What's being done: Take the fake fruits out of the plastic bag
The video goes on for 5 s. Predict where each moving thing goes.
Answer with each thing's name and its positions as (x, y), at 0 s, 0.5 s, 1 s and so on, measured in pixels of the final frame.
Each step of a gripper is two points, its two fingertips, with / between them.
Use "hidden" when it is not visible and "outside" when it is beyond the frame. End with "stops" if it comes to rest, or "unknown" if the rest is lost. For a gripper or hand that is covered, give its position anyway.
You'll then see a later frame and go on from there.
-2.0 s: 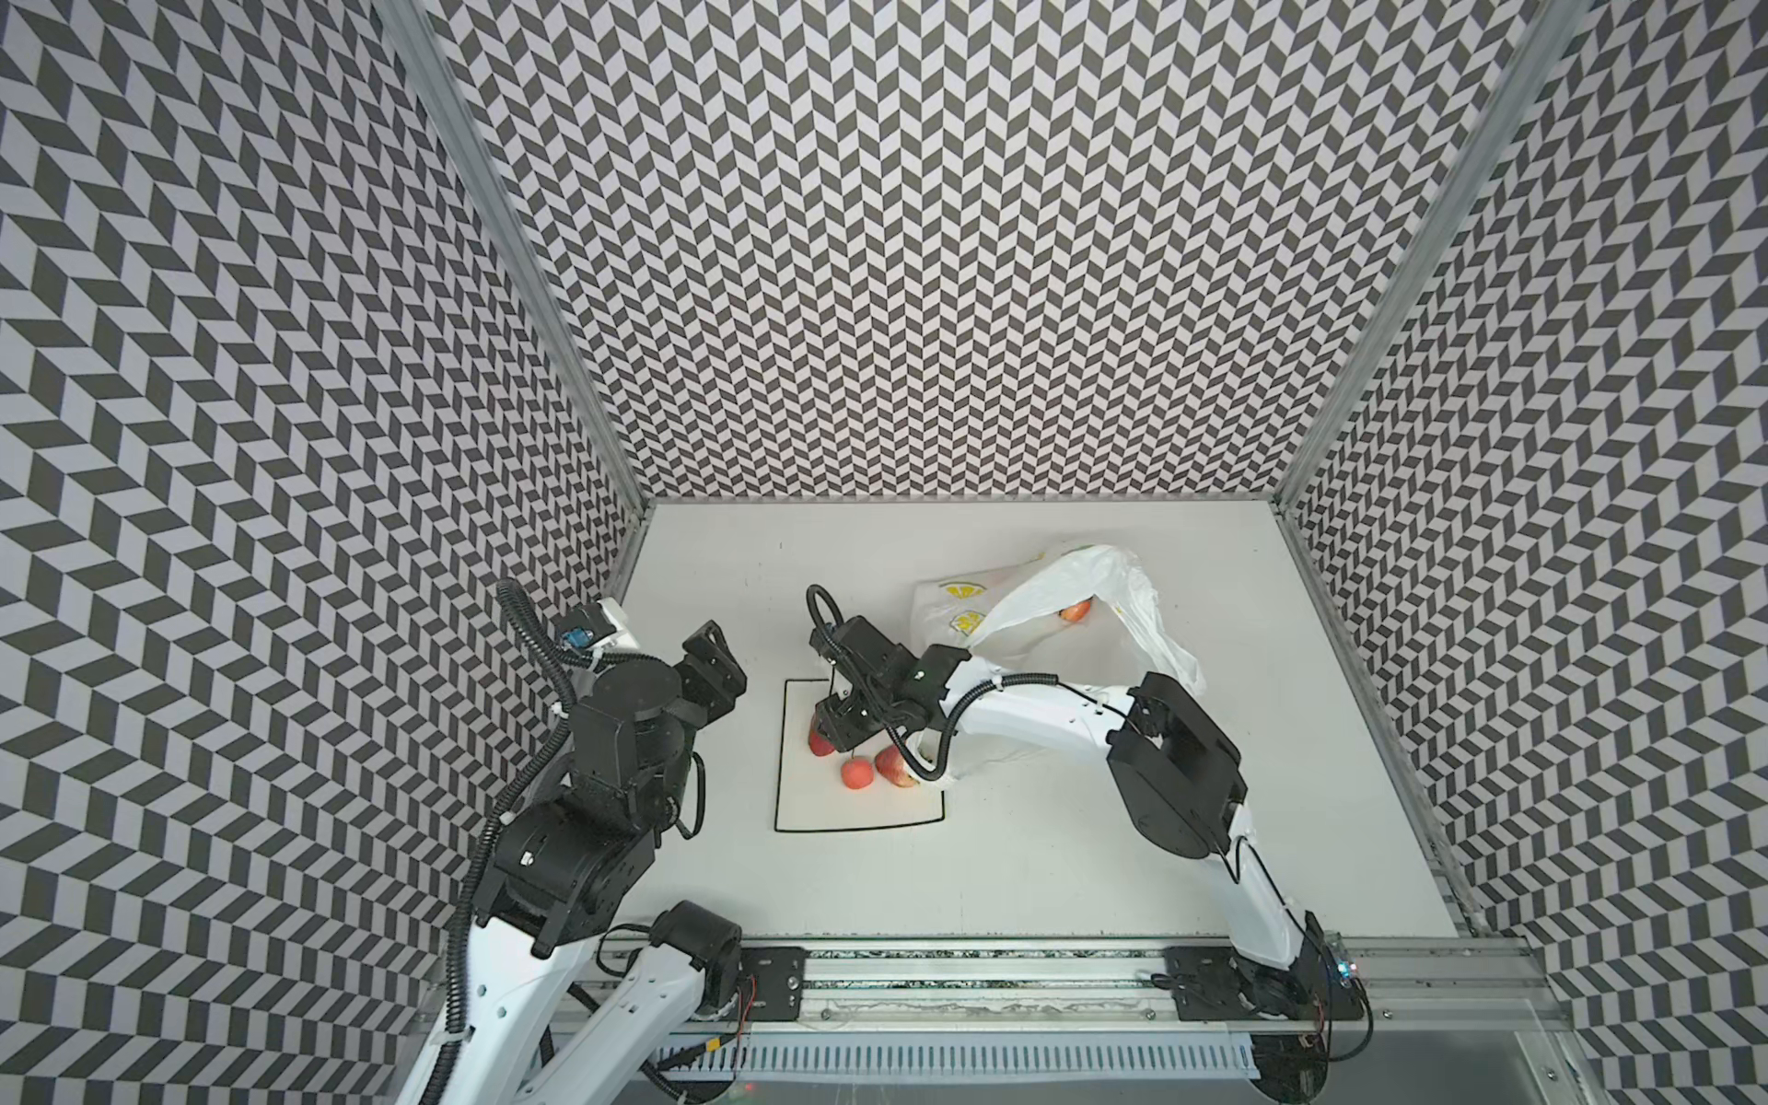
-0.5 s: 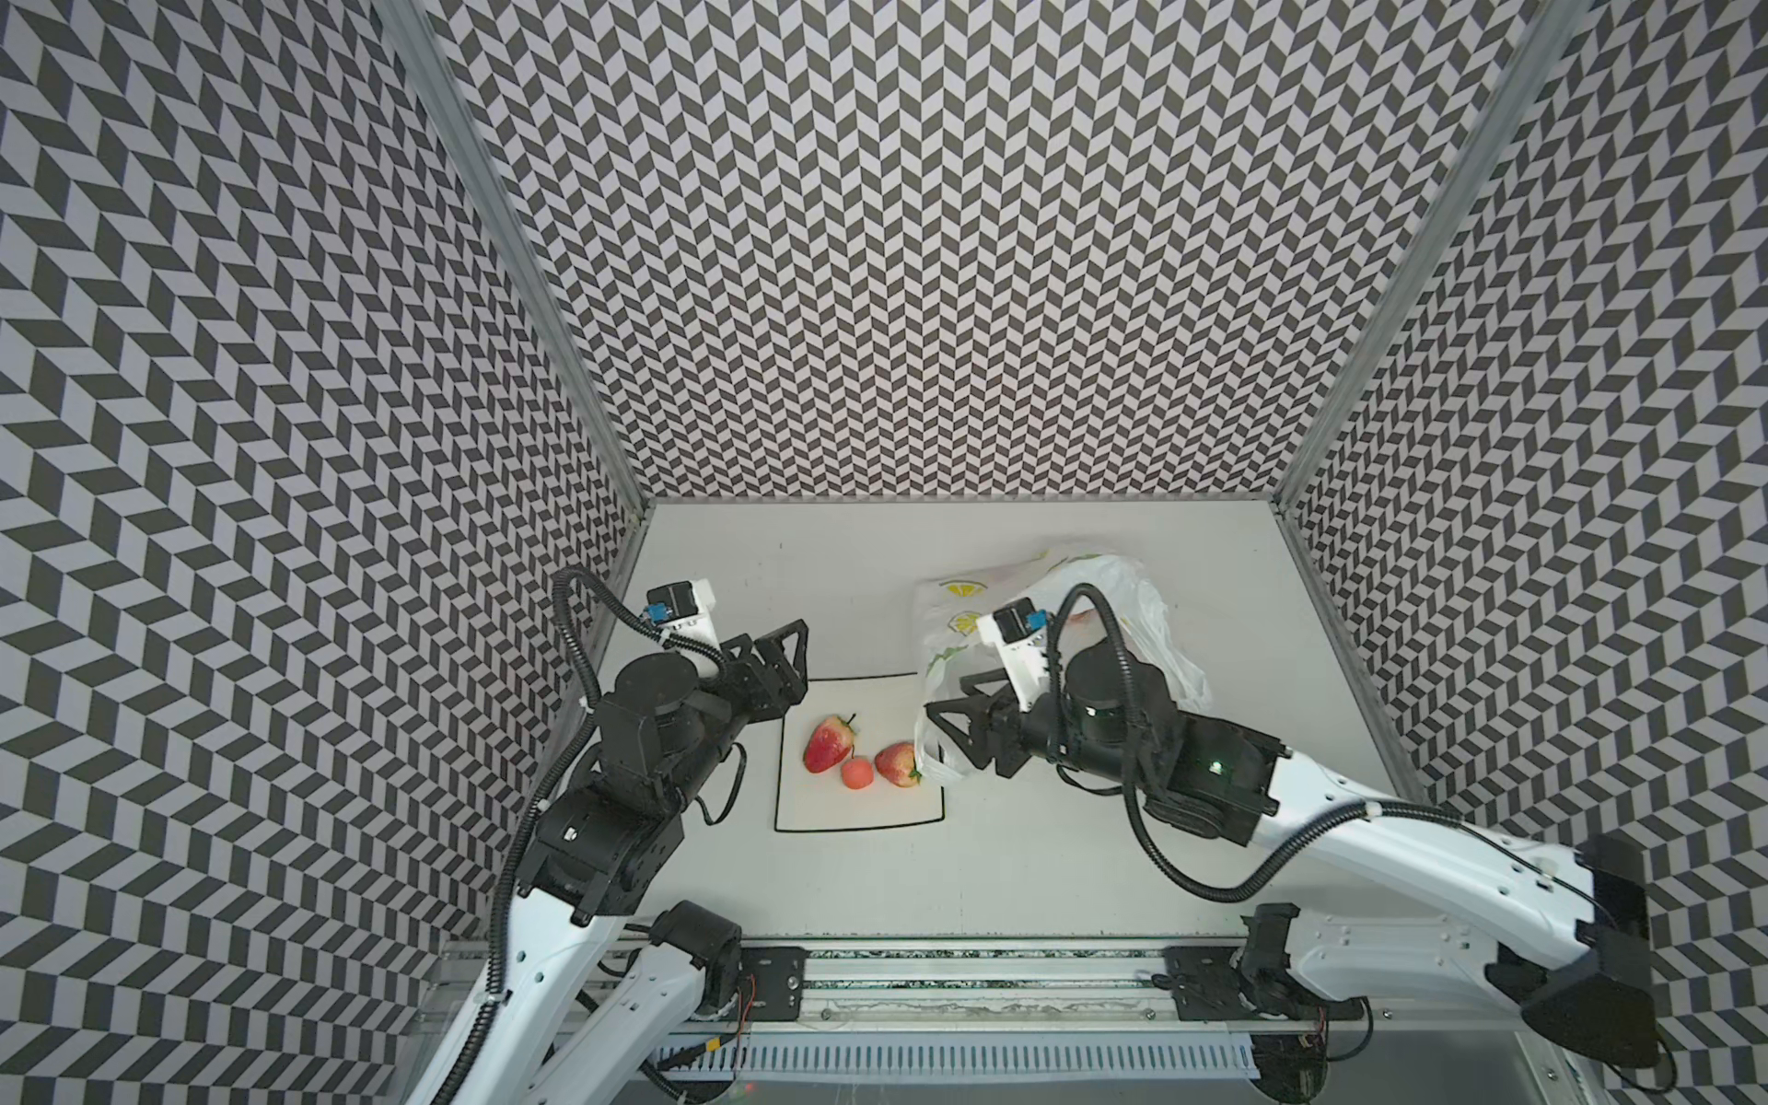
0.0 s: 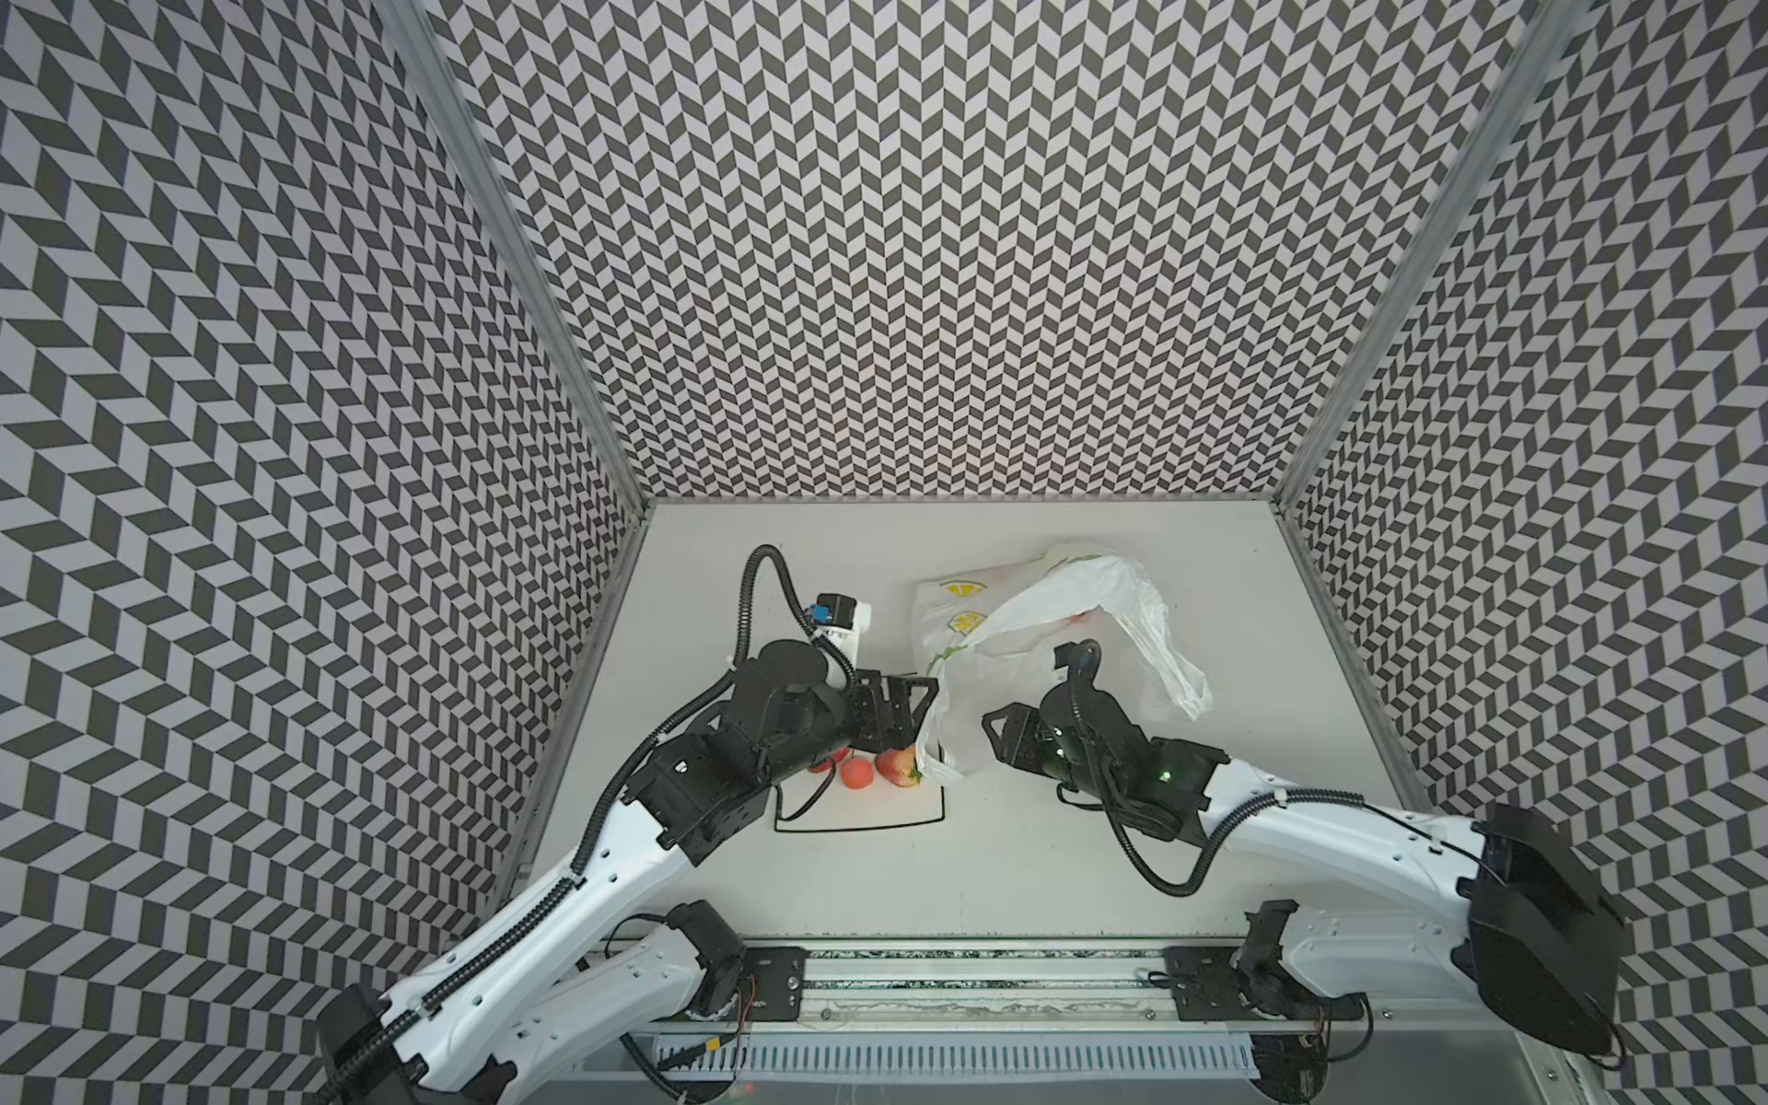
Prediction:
fake strawberry with green leaves: hidden hidden hidden hidden hidden hidden hidden hidden (1019, 633) (1025, 652) (1042, 671)
left gripper: (939, 680)/(917, 735) (975, 660)/(956, 713) (1011, 633)/(989, 671) (1019, 616)/(1003, 648) (1028, 599)/(1017, 624) (1036, 589)/(1025, 611) (1042, 589)/(1031, 611) (1042, 588)/(1030, 611) (1025, 583)/(1017, 602) (1017, 594)/(1011, 608) (1014, 594)/(1005, 611)
right gripper: (984, 718)/(1005, 762) (989, 663)/(1011, 704) (1005, 646)/(1019, 688) (1010, 628)/(1015, 670) (1014, 611)/(1011, 652) (1014, 602)/(1007, 643) (1019, 598)/(1009, 637) (1022, 597)/(1011, 633) (1017, 616)/(1017, 652) (1011, 646)/(1039, 680) (1025, 674)/(1052, 702)

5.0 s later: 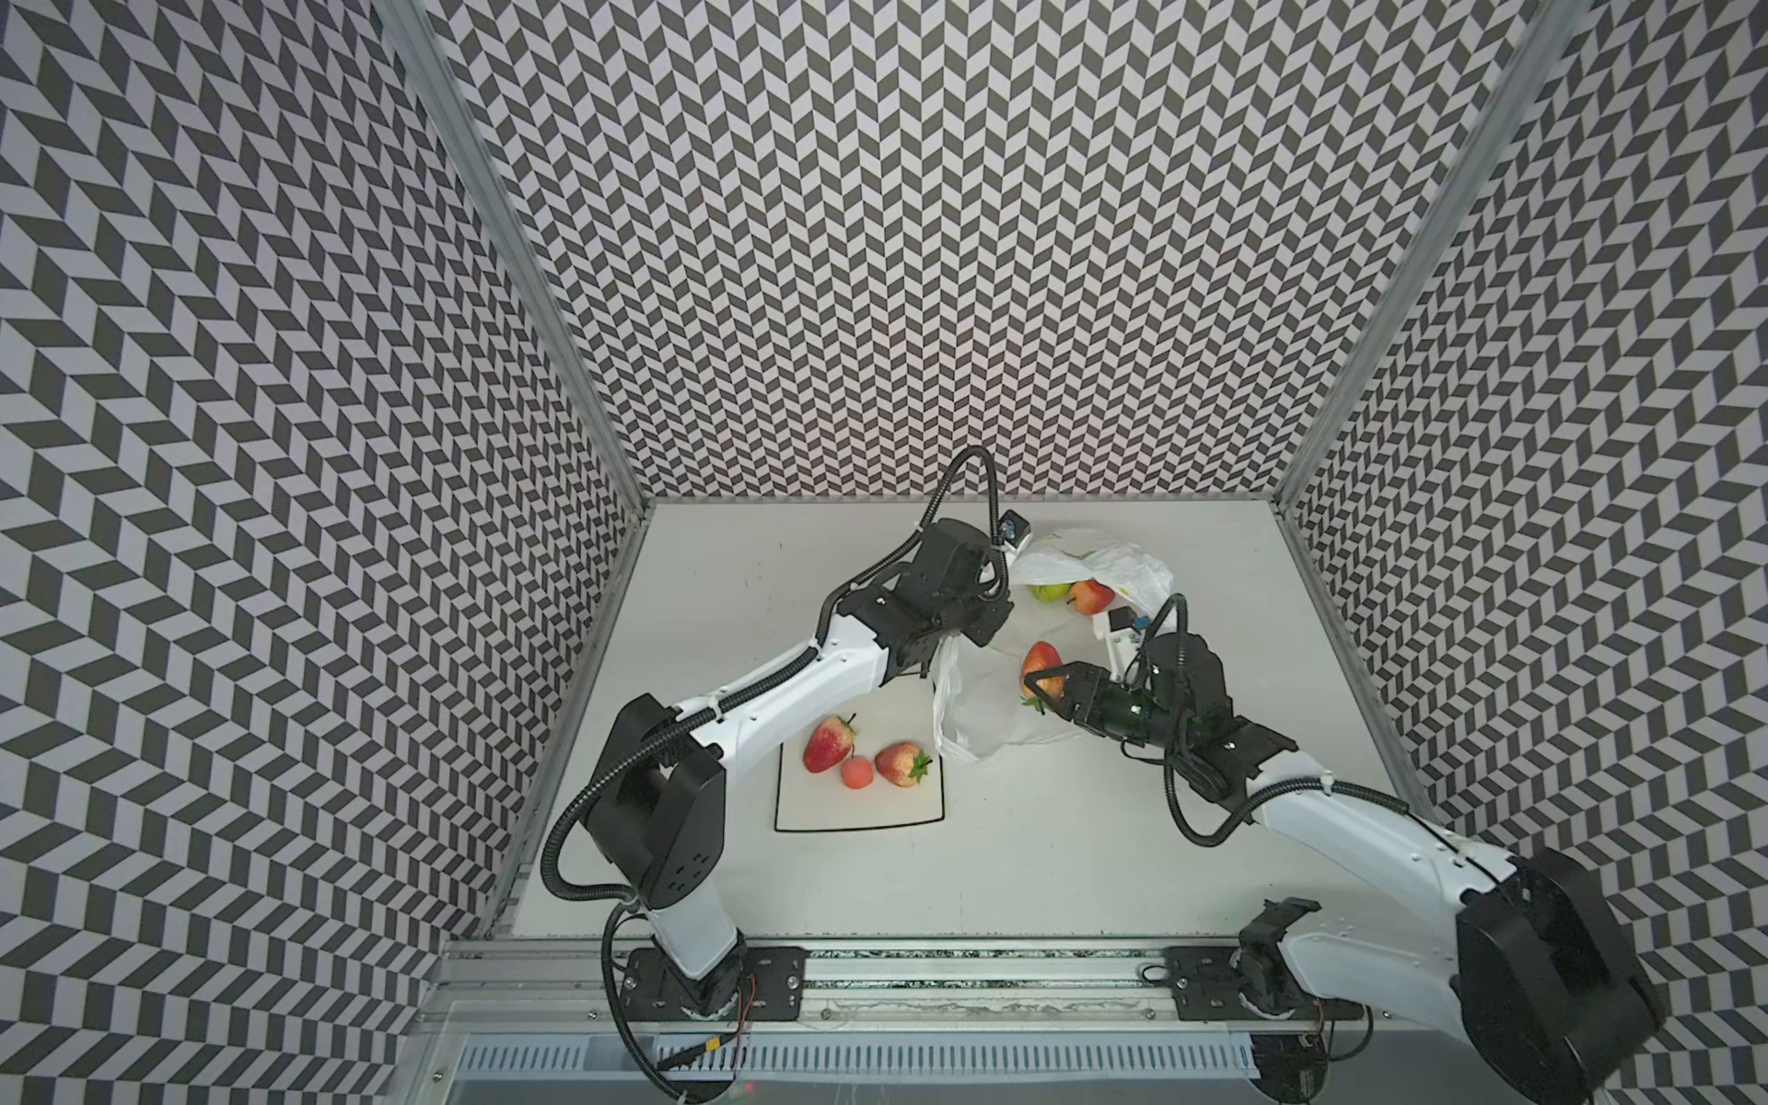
fake strawberry with green leaves: (1042, 671) (1039, 715) (948, 779) (853, 791) (811, 793) stops
left gripper: (1014, 594)/(1005, 611) (1009, 555)/(980, 608) (873, 510)/(867, 581) (749, 532)/(771, 598) (685, 554)/(720, 618) (694, 556)/(726, 621) (762, 554)/(776, 614) (858, 589)/(859, 645) (953, 624)/(942, 676) (993, 628)/(978, 674) (995, 611)/(982, 650)
right gripper: (1025, 674)/(1052, 702) (1023, 732)/(1057, 752) (940, 805)/(975, 810) (849, 810)/(876, 800) (809, 811)/(830, 786) (812, 816)/(838, 790) (845, 811)/(896, 815) (899, 764)/(940, 785) (954, 718)/(985, 755) (978, 681)/(1001, 727) (984, 651)/(998, 701)

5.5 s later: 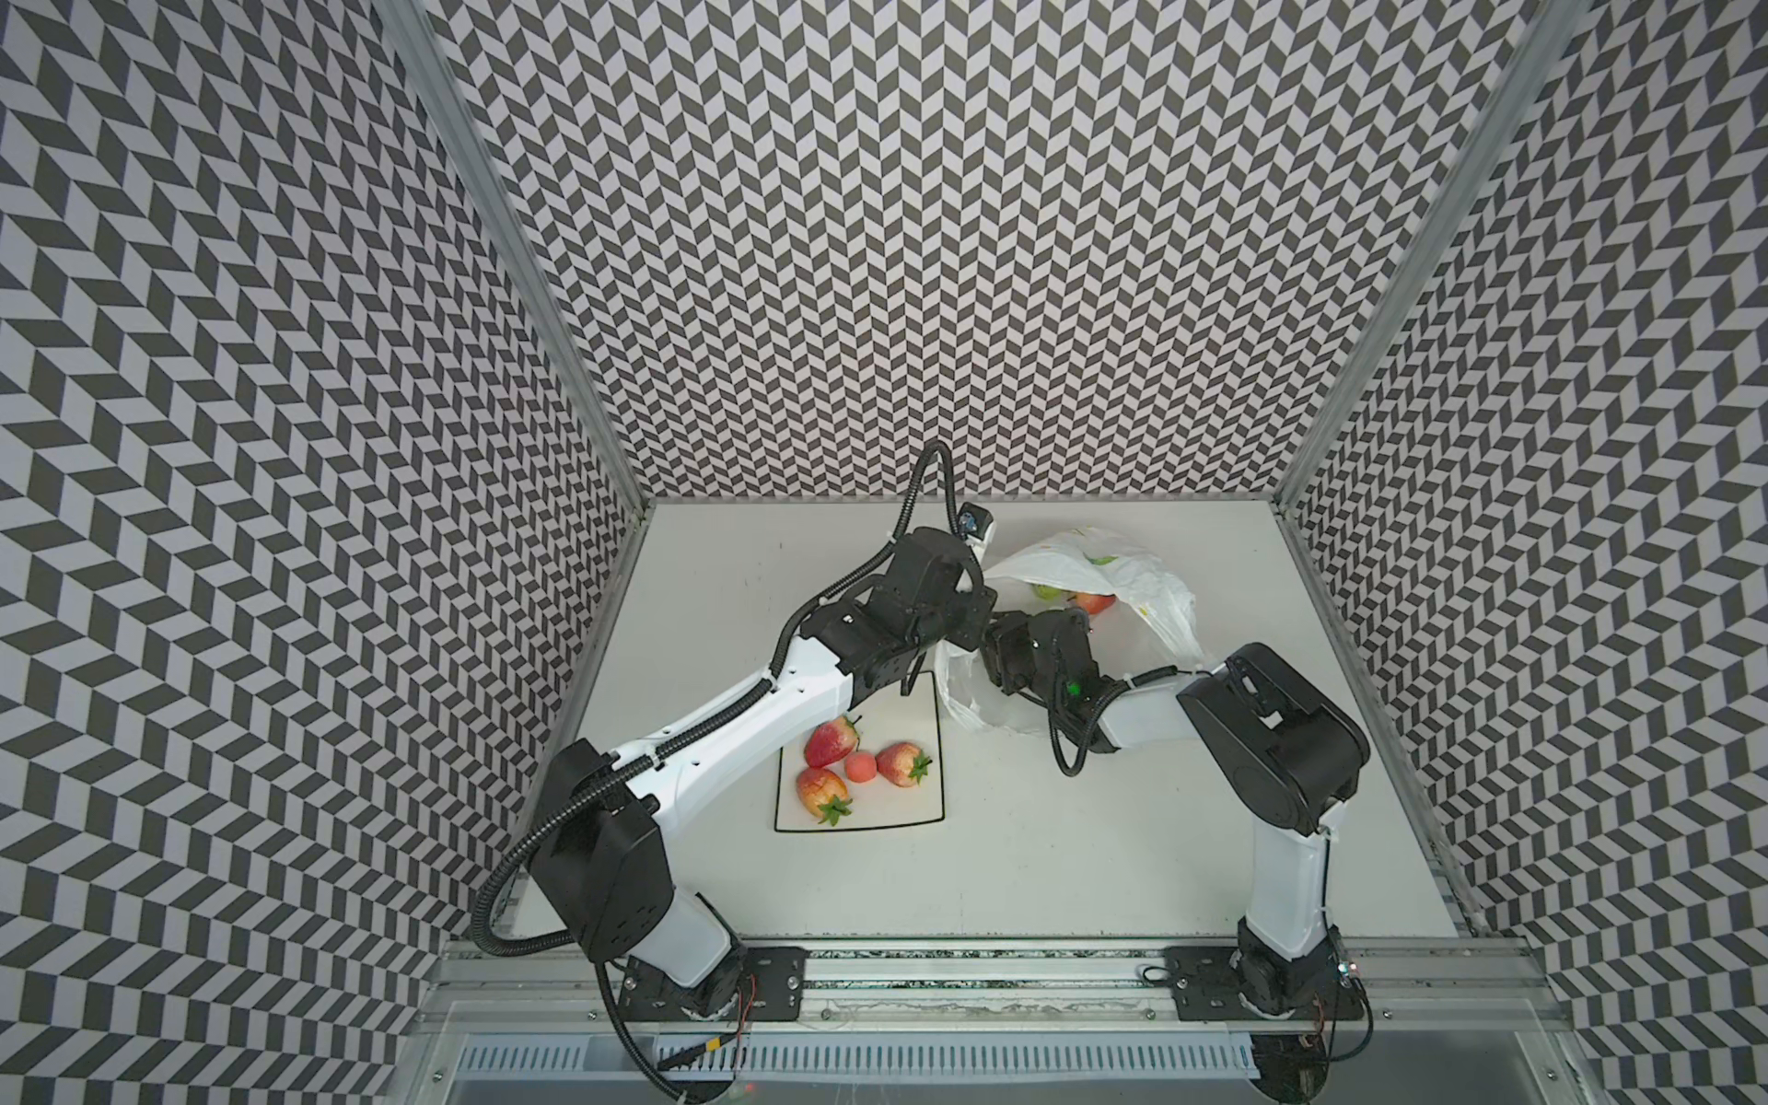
left gripper: (997, 594)/(986, 627) (997, 613)/(986, 644) (1014, 627)/(1000, 652) (1025, 622)/(1014, 647) (998, 657)/(988, 679) (992, 657)/(984, 677) (994, 656)/(985, 675) stops
right gripper: (989, 622)/(994, 674) (997, 608)/(1005, 663) (1011, 608)/(1008, 655) (1019, 602)/(1014, 646) (1018, 622)/(1021, 661) (1013, 622)/(1025, 663) (1010, 623)/(1025, 661) (1011, 624)/(1027, 658) (1014, 632)/(1030, 657) (1016, 652)/(1030, 663) (1020, 685)/(1034, 686)

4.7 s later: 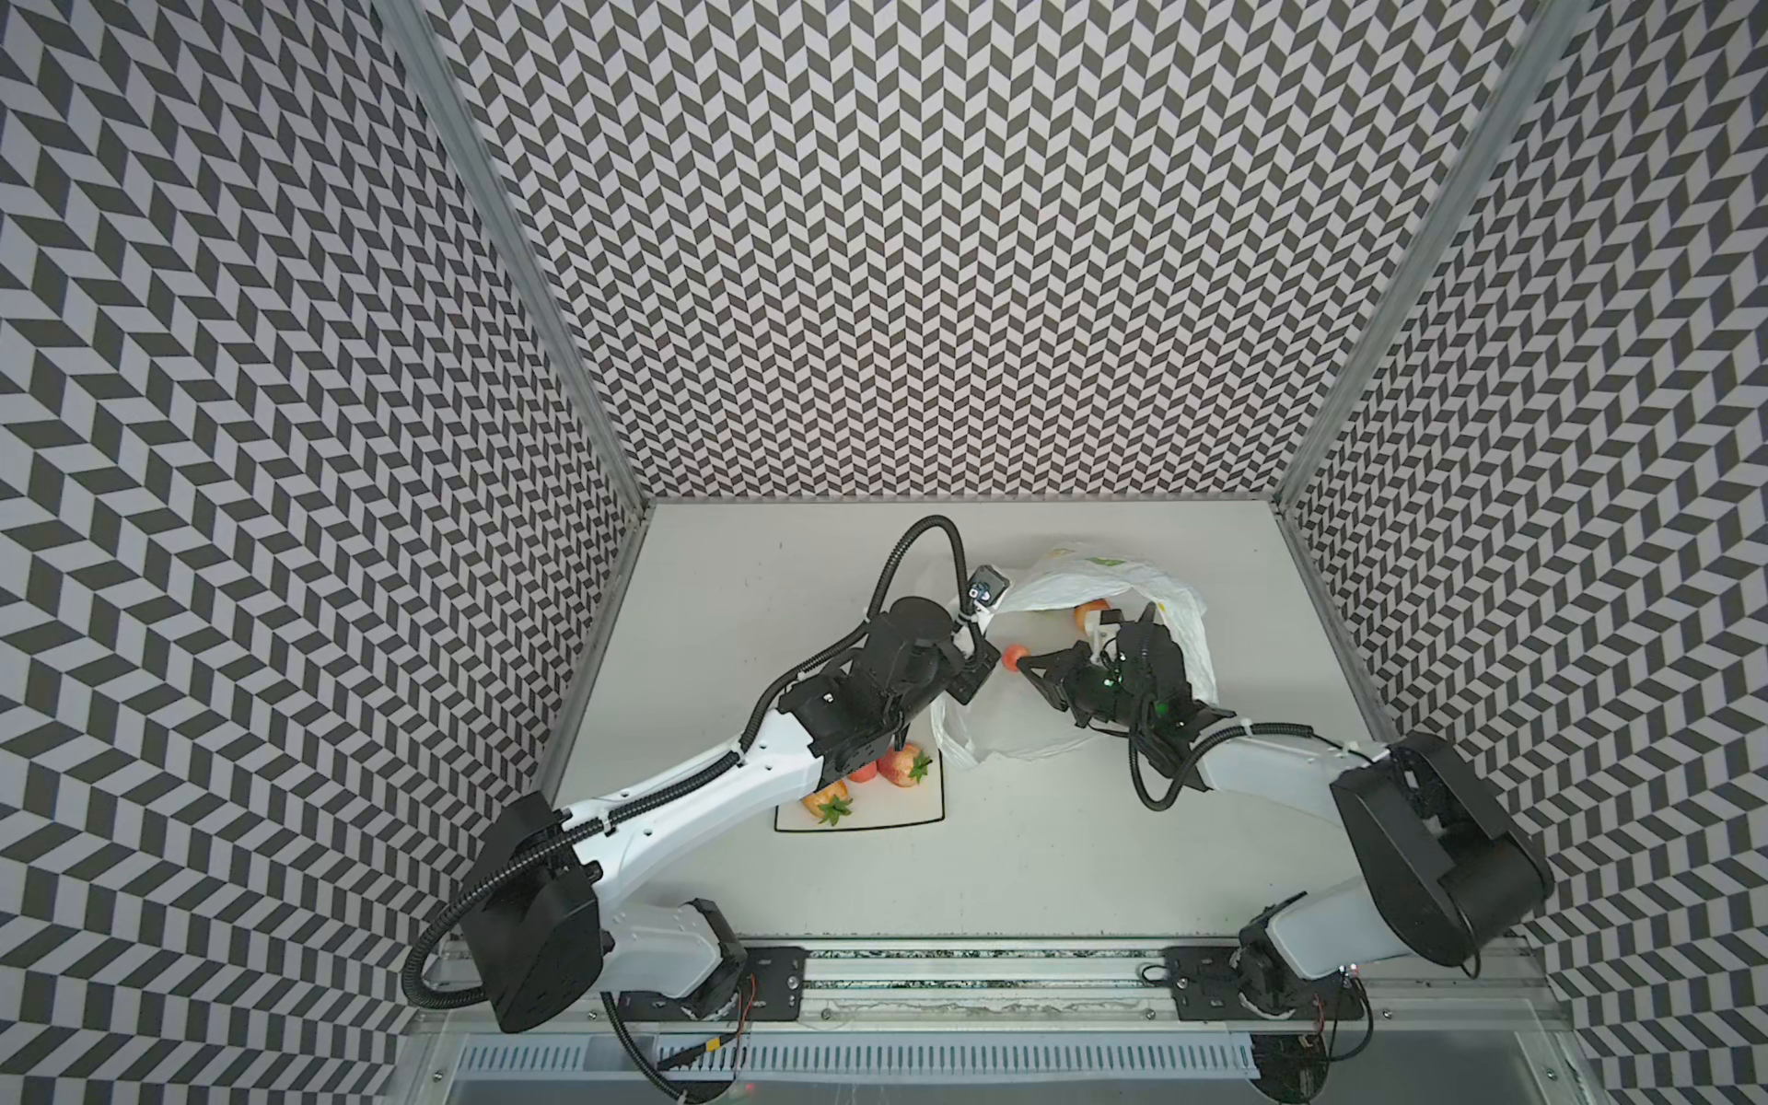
small orange-pink fake cherry: (1014, 657) (1017, 693) (989, 771) (930, 840) (880, 804) (868, 795) stops
left gripper: (1000, 646)/(992, 666) (1000, 644)/(992, 663) (1017, 627)/(989, 677) (960, 567)/(939, 644) (856, 545)/(864, 619) (832, 549)/(846, 620) (851, 552)/(859, 626) (940, 606)/(924, 669) (964, 636)/(945, 691) (967, 657)/(953, 704) (1006, 657)/(990, 700)
right gripper: (1017, 660)/(1030, 666) (1022, 702)/(1036, 699) (1003, 785)/(1011, 790) (942, 849)/(952, 855) (888, 812)/(899, 807) (876, 808)/(892, 795) (893, 825)/(925, 818) (977, 773)/(1013, 821) (990, 733)/(1022, 790) (981, 699)/(1008, 751) (1043, 660)/(1054, 710)

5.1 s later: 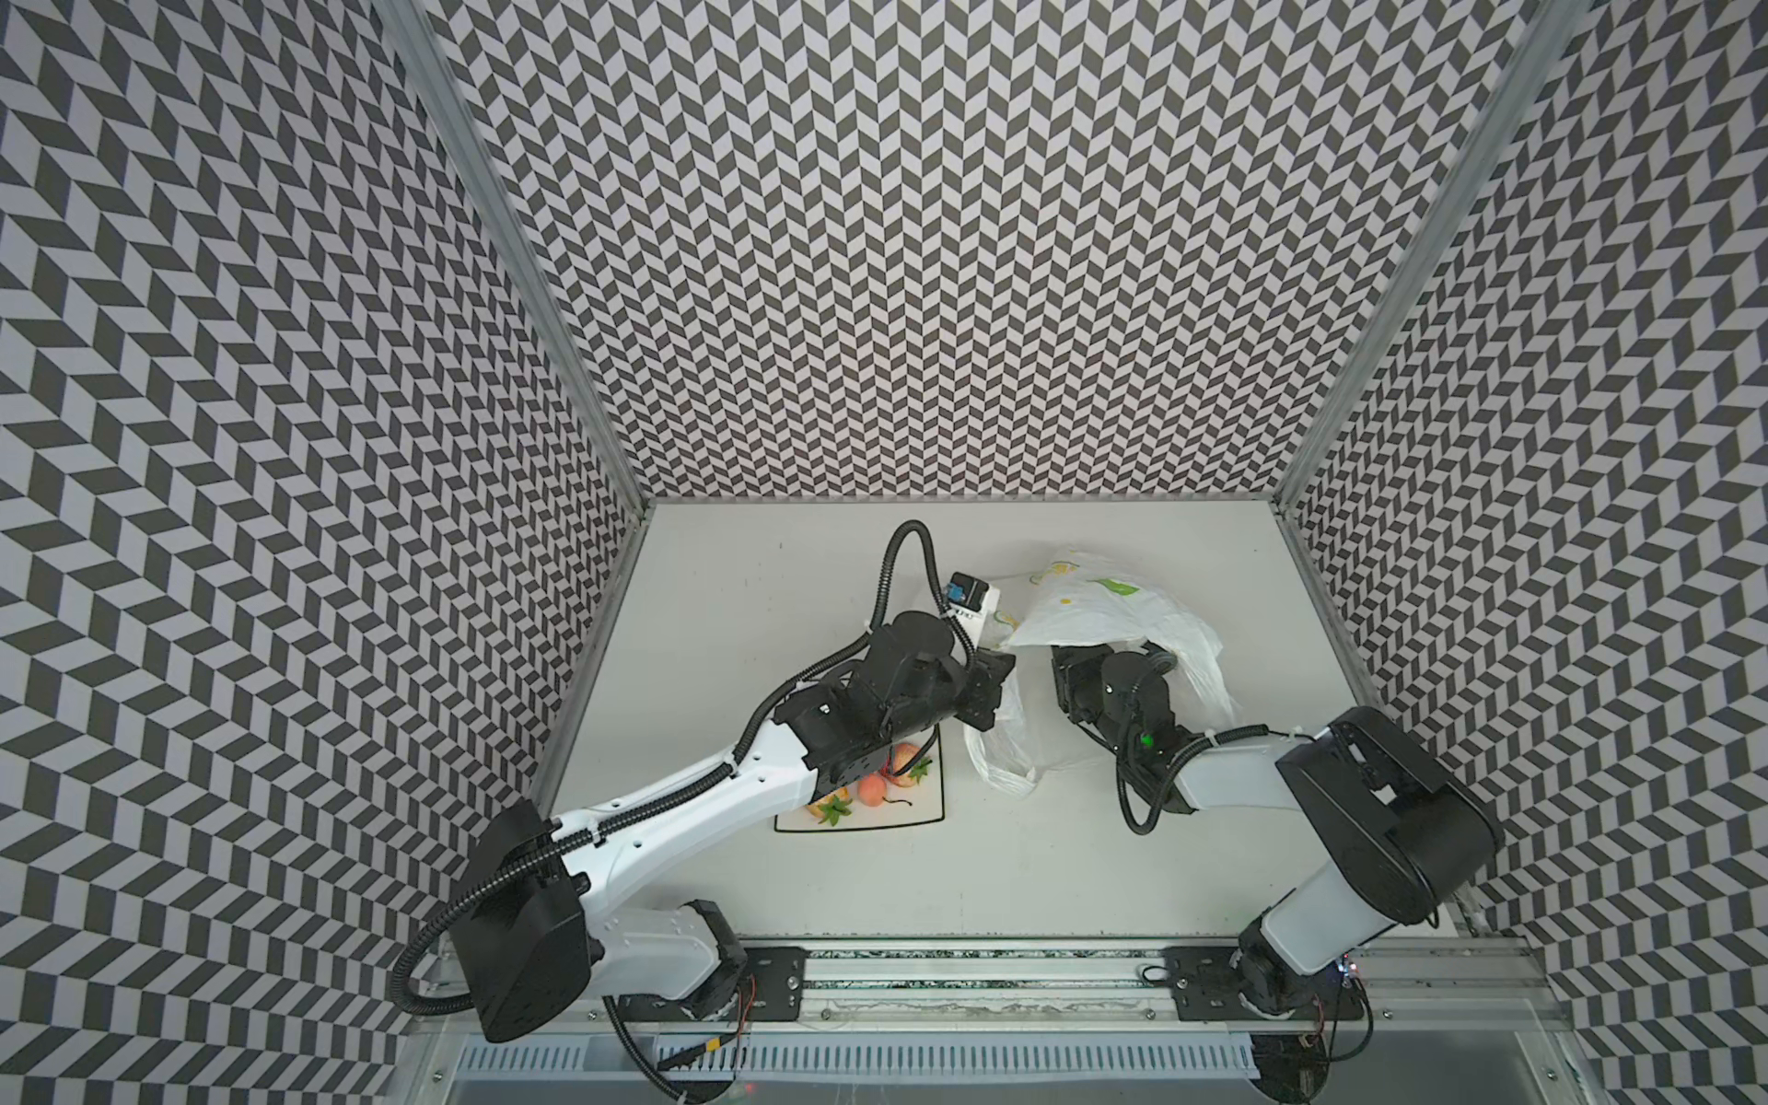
left gripper: (1014, 657)/(997, 699) (1024, 668)/(1010, 703) (1035, 679)/(1023, 707) (1039, 687)/(1029, 712) (1033, 690)/(1024, 715) (1034, 691)/(1025, 715) (1048, 702)/(1039, 727) (1050, 704)/(1042, 729) (1050, 704)/(1042, 729) (1046, 701)/(1038, 726) (1034, 689)/(1026, 712)
right gripper: (1055, 652)/(1064, 702) (1073, 650)/(1080, 695) (1091, 648)/(1095, 689) (1106, 645)/(1111, 683) (1114, 643)/(1125, 682) (1115, 655)/(1130, 692) (1110, 666)/(1129, 695) (1108, 666)/(1127, 691) (1110, 668)/(1127, 691) (1110, 671)/(1124, 687) (1101, 667)/(1115, 678)

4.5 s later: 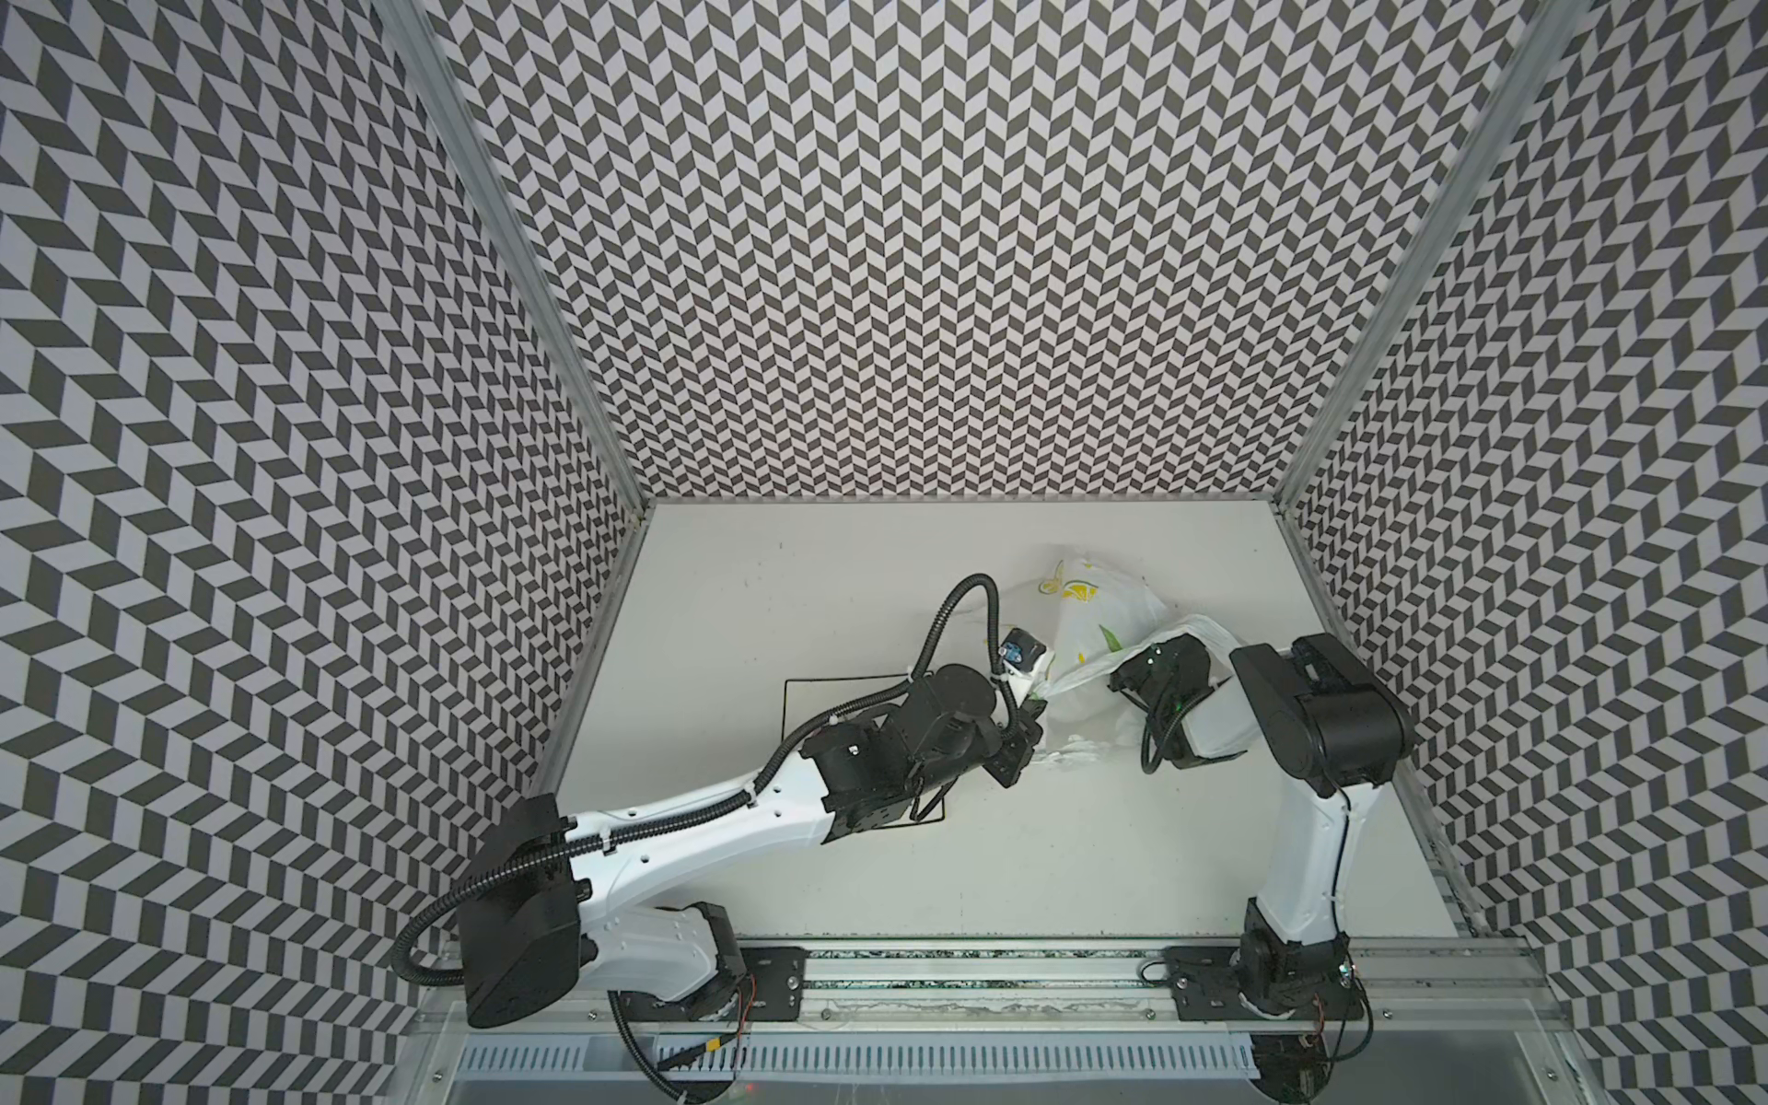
red and yellow fake pear: hidden hidden (1083, 644) (1078, 658) (1072, 668) (1046, 679) (1006, 689) (884, 701) (885, 700) (887, 715) (876, 718)
left gripper: (1047, 702)/(1039, 727) (1035, 689)/(1026, 713) (1022, 677)/(1014, 700) (1024, 664)/(1016, 686) (1020, 635)/(1011, 657) (991, 613)/(972, 665) (941, 591)/(920, 670) (766, 565)/(793, 638) (776, 582)/(801, 651) (810, 586)/(825, 655) (845, 586)/(851, 655)
right gripper: (1110, 671)/(1124, 688) (1102, 667)/(1115, 679) (1093, 662)/(1106, 670) (1086, 677)/(1100, 678) (1083, 690)/(1097, 690) (1066, 703)/(1078, 699) (1032, 716)/(1044, 708) (899, 718)/(915, 712) (889, 714)/(909, 709) (895, 703)/(924, 716) (906, 666)/(942, 713)

